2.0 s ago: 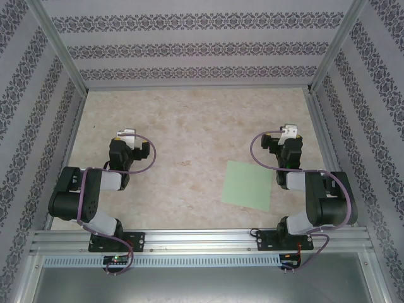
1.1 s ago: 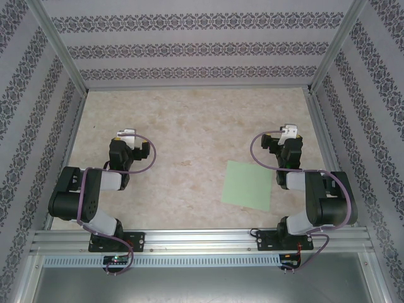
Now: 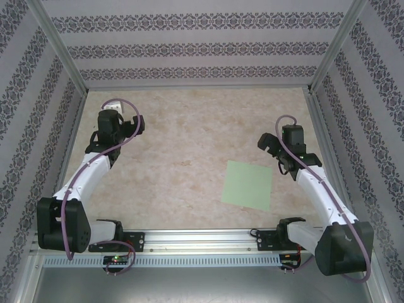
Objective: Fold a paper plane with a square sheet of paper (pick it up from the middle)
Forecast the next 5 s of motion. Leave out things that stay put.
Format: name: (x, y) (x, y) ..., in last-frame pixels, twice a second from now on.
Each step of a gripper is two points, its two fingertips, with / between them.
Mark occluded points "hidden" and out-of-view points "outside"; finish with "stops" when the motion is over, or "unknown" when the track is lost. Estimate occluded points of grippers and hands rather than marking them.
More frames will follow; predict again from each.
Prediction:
light green paper sheet: (247, 185) (247, 185) (247, 185) (239, 175) (218, 153) (218, 153) (219, 154) (223, 157) stops
robot's left gripper: (115, 123)/(138, 119) (120, 122)/(142, 118) (126, 123)/(147, 119) (127, 123)/(148, 119) (131, 125)/(150, 120) (132, 128)/(151, 122) (133, 129)/(151, 123) (134, 131)/(152, 124) (136, 133)/(154, 126) stops
robot's right gripper: (264, 140)/(283, 151) (240, 168)/(259, 180) (233, 174)/(252, 185) (223, 166)/(242, 175) (198, 151)/(217, 153) (187, 145)/(205, 146) (181, 157)/(196, 157) (202, 161)/(220, 159) (211, 155)/(232, 157) (210, 157)/(230, 159) (211, 158)/(229, 161)

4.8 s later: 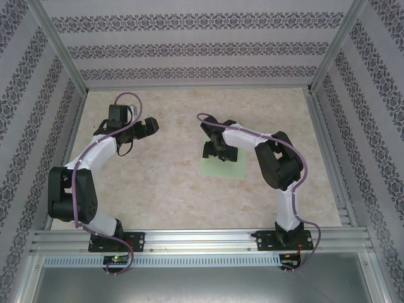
light green paper sheet: (223, 157) (223, 157) (209, 153) (196, 151) (201, 155) (205, 157) stops
robot's left gripper: (137, 134)/(155, 126) (137, 134)/(155, 126) (145, 140)/(160, 132) (161, 146)/(174, 139) (170, 151)/(183, 145) (176, 151)/(185, 147) (181, 150)/(189, 147) (183, 152)/(188, 149) (187, 146)/(190, 144) (191, 149)/(192, 148) (192, 149)/(193, 147)
robot's right gripper: (210, 157)/(229, 160) (212, 157)/(229, 160) (205, 156)/(211, 158) (191, 148)/(196, 150) (200, 156)/(210, 158) (203, 159)/(214, 160) stops

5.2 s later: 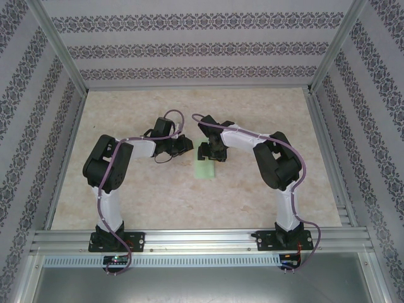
robot's right gripper: (203, 161)/(216, 162) (203, 161)/(216, 162) (203, 161)/(216, 162) (203, 161)/(216, 162) (202, 158)/(215, 160) (206, 141)/(213, 143) (201, 150)/(201, 150) (207, 156)/(207, 156) (209, 157)/(209, 157) (214, 154)/(215, 154) (203, 147)/(203, 147)

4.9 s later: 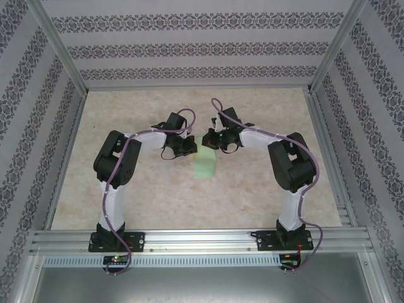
robot's right gripper: (202, 144)/(203, 144) (210, 152)/(210, 152) (213, 143)/(213, 143) (205, 146)/(206, 146) (211, 142)/(212, 142) (215, 135)/(216, 136) (207, 159)/(207, 159) (209, 166)/(209, 166) (214, 175)/(215, 175) (202, 152)/(202, 153) (204, 166)/(205, 166)

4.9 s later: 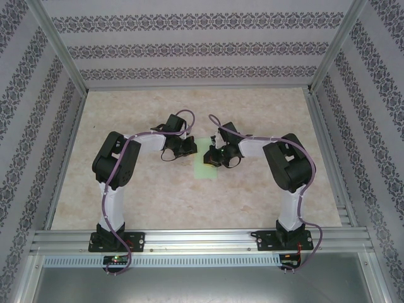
robot's left gripper: (195, 154)/(195, 154) (195, 154)/(195, 153) (193, 151)/(197, 149) (176, 144)/(184, 141) (162, 150)/(173, 145) (157, 152)/(175, 144) (160, 147)/(177, 140) (177, 155)/(194, 149) (202, 165)/(209, 163) (209, 165)/(211, 165) (210, 168)/(211, 168)
robot's right gripper: (203, 164)/(204, 164) (211, 175)/(212, 176) (216, 162)/(217, 163) (209, 169)/(211, 170) (195, 170)/(197, 171) (197, 147)/(202, 149) (199, 145)/(203, 146) (218, 147)/(222, 149) (218, 147)/(220, 149) (215, 158)/(215, 158) (215, 161)/(215, 161)

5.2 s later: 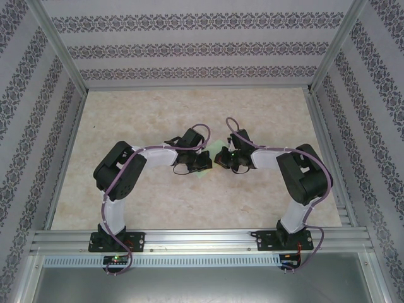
robot's left gripper: (210, 168)/(211, 168) (210, 169)/(211, 169) (210, 169)/(210, 169) (209, 169)/(210, 169) (209, 169)/(209, 169) (208, 169)/(209, 169) (209, 169)/(209, 169) (214, 165)/(214, 165) (213, 167)/(213, 167) (204, 173)/(205, 173) (196, 179)/(196, 179)
robot's right gripper: (215, 162)/(215, 162) (214, 163)/(214, 163) (215, 162)/(215, 162) (224, 156)/(224, 156) (231, 150)/(231, 151) (232, 139)/(232, 139) (220, 157)/(220, 157) stops

